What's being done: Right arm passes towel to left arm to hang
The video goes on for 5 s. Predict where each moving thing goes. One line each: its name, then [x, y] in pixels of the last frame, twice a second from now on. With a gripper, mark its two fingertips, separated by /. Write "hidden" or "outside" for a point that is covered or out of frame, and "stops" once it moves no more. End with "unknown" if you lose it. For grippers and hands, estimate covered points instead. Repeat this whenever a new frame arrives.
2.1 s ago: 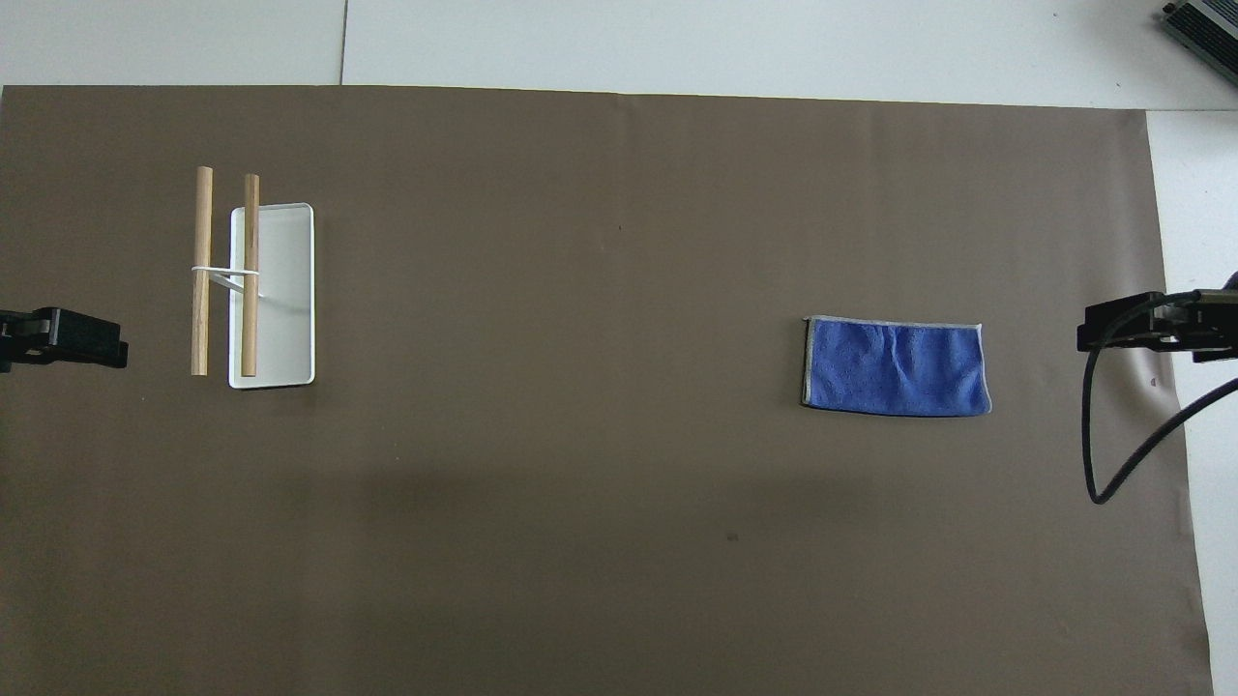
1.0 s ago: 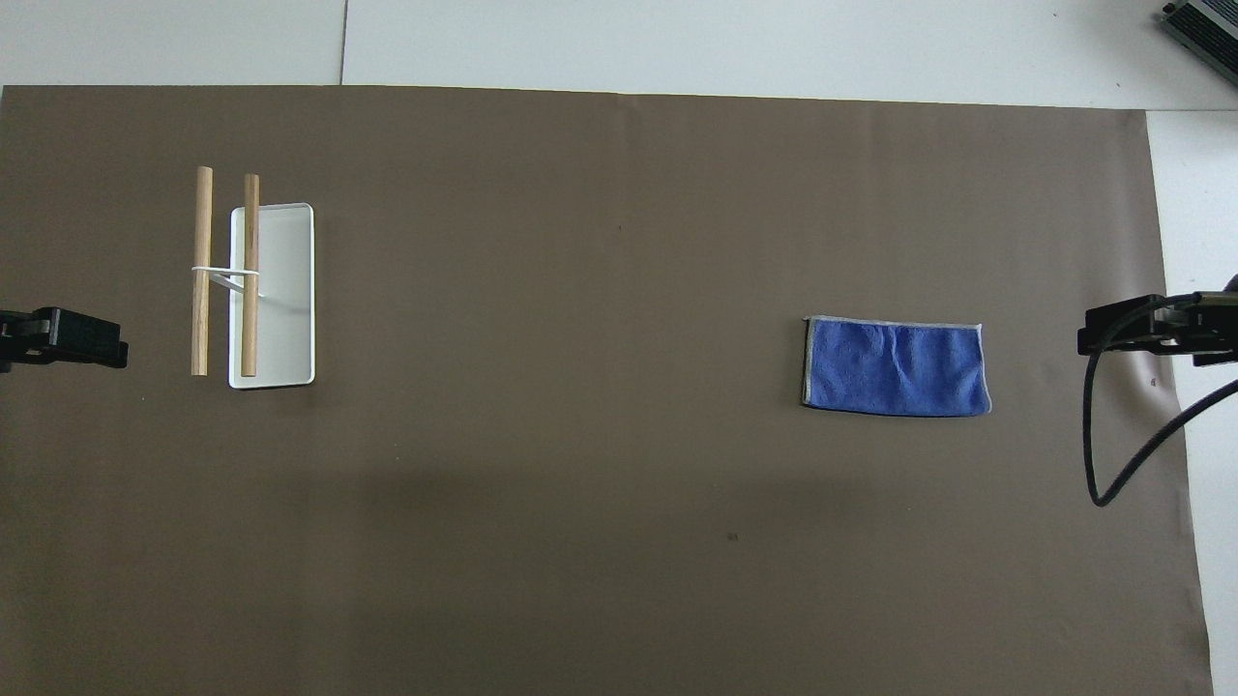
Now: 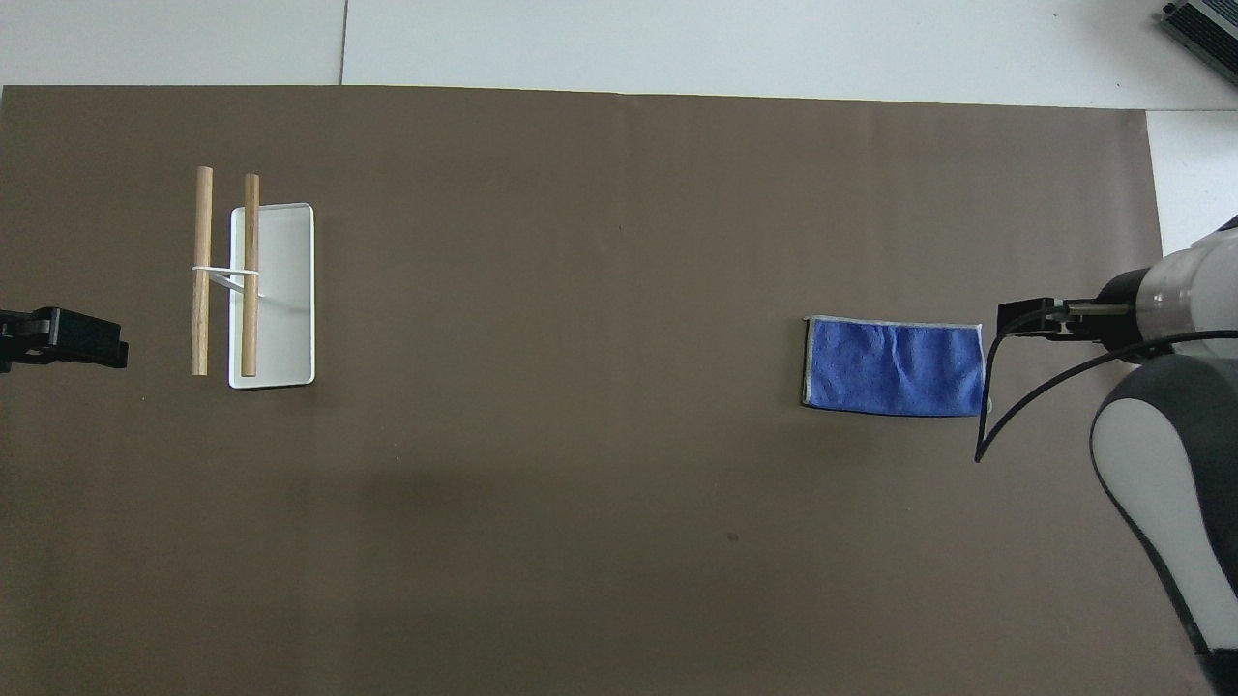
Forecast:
blue towel: [896, 367] [896, 367] [896, 367] [896, 367] [896, 365] [888, 349] [865, 319] [759, 272] [645, 262] [536, 277] [468, 287]
robot's left gripper: [112, 353]/[3, 358] [112, 353]/[3, 358] [112, 353]/[3, 358] [112, 353]/[3, 358] [112, 353]/[3, 358] [112, 353]/[3, 358] [112, 353]/[3, 358] [112, 353]/[3, 358] [133, 353]/[23, 355] [233, 332]/[127, 362] [275, 268]/[216, 345]
robot's right gripper: [1095, 331]/[1005, 325] [1005, 338]/[932, 335] [974, 356]/[907, 354] [959, 366]/[894, 367] [934, 366]/[906, 366] [914, 342]/[904, 342] [874, 298]/[863, 298] [778, 266]/[769, 262] [657, 260]/[653, 252] [511, 281]/[508, 269] [481, 286]/[478, 273]

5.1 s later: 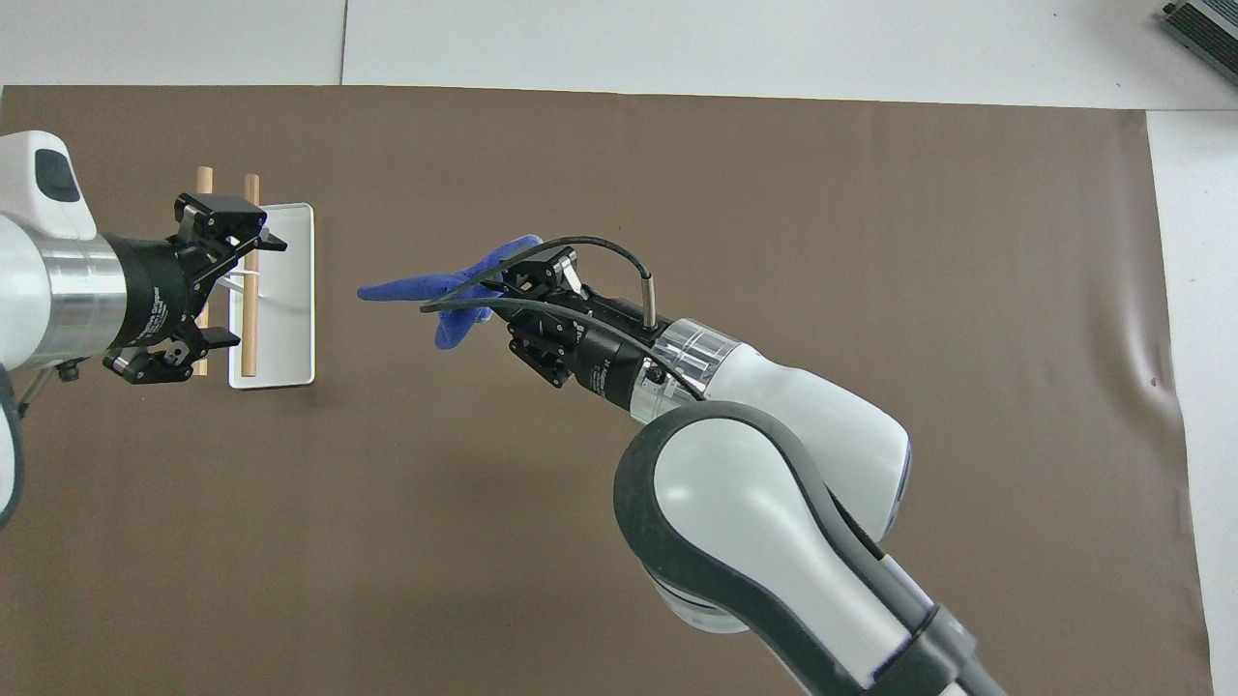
blue towel: [457, 288] [457, 286] [445, 300] [443, 297] [440, 294] [430, 296] [386, 307] [362, 299] [289, 280] stops
robot's left gripper: [270, 241]/[228, 329] [313, 200]/[318, 298] [349, 212]/[357, 308] [371, 231]/[376, 313] [385, 261]/[385, 283] [365, 261]/[364, 263] [344, 249]/[343, 251] [316, 225]/[315, 227] [250, 219]/[249, 221] stops
robot's right gripper: [479, 287]/[477, 274] [476, 289]/[474, 276] [469, 297]/[467, 284] [464, 291]/[463, 278] [461, 294]/[460, 280] [466, 294]/[465, 276] [546, 303]/[521, 243] [681, 247]/[633, 216] [747, 219]/[684, 219] [841, 206]/[775, 225] [916, 204]/[836, 226]

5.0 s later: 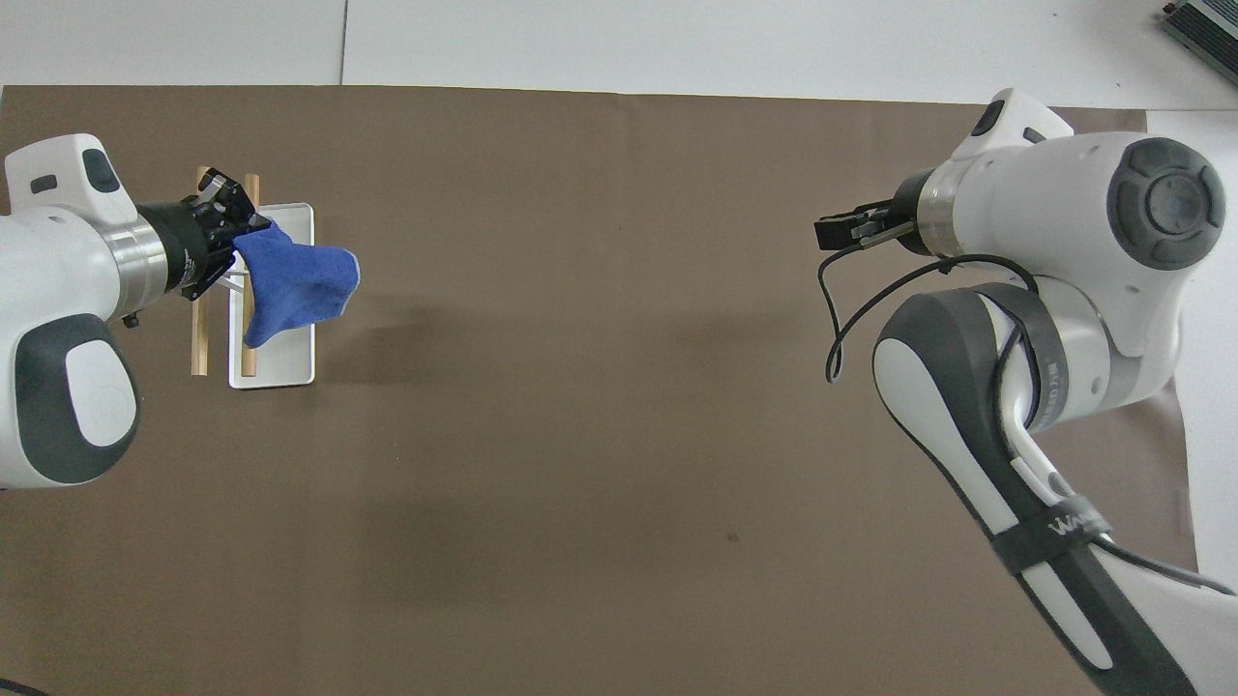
blue towel: [294, 282] [298, 266] [301, 261] [280, 262] [239, 258] [195, 257] [207, 261] [217, 263] [237, 264] stops
robot's left gripper: [257, 214]/[257, 216] [253, 191]/[253, 193] [260, 205]/[260, 206] [182, 196]/[181, 198] [120, 199]/[119, 201] [83, 208]/[82, 209] [111, 241]/[110, 243] [131, 254]/[123, 271] [145, 251]/[110, 311] [143, 279]/[85, 332] [113, 294]/[31, 334]
robot's right gripper: [922, 205]/[840, 227] [1080, 254]/[982, 260] [1175, 301]/[1065, 295] [1214, 313]/[1101, 302] [1210, 316]/[1097, 305] [1190, 325]/[1081, 315] [1189, 331]/[1081, 319] [1198, 335]/[1090, 322] [1192, 335]/[1084, 322] [1192, 335]/[1084, 323] [1203, 334]/[1092, 324]

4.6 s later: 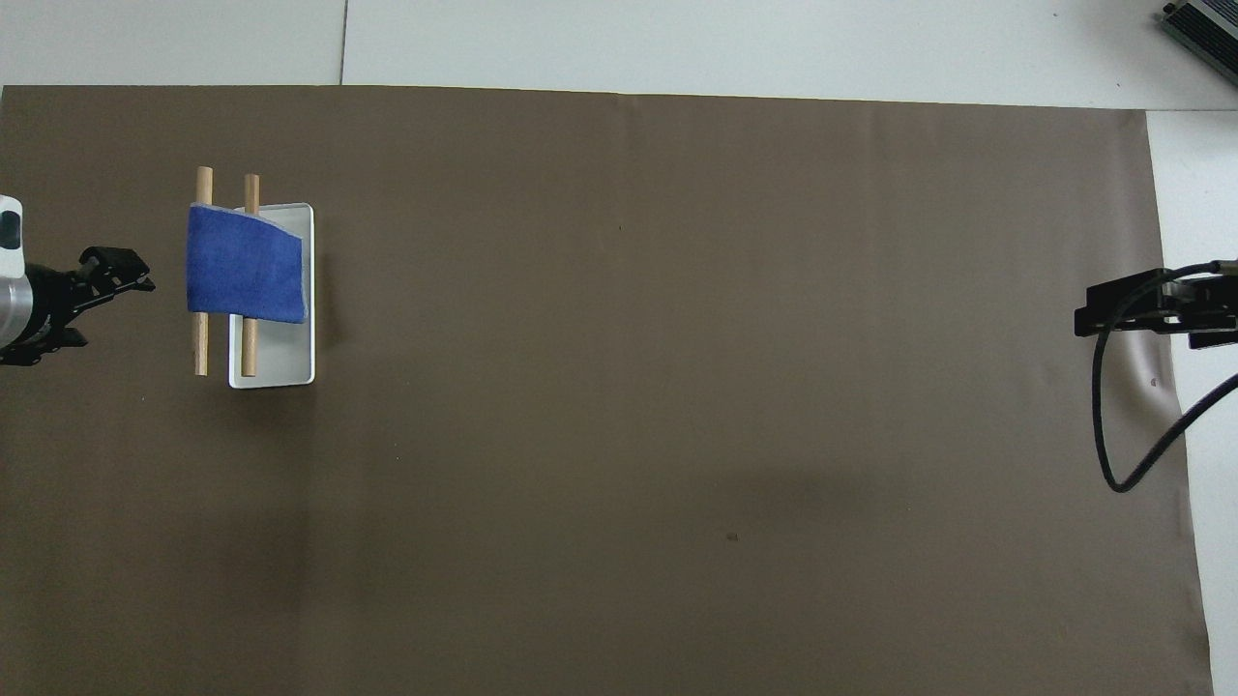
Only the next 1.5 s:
robot's left gripper: [140, 282]/[77, 333] [107, 294]/[21, 334] [122, 290]/[19, 323] [109, 302]/outside

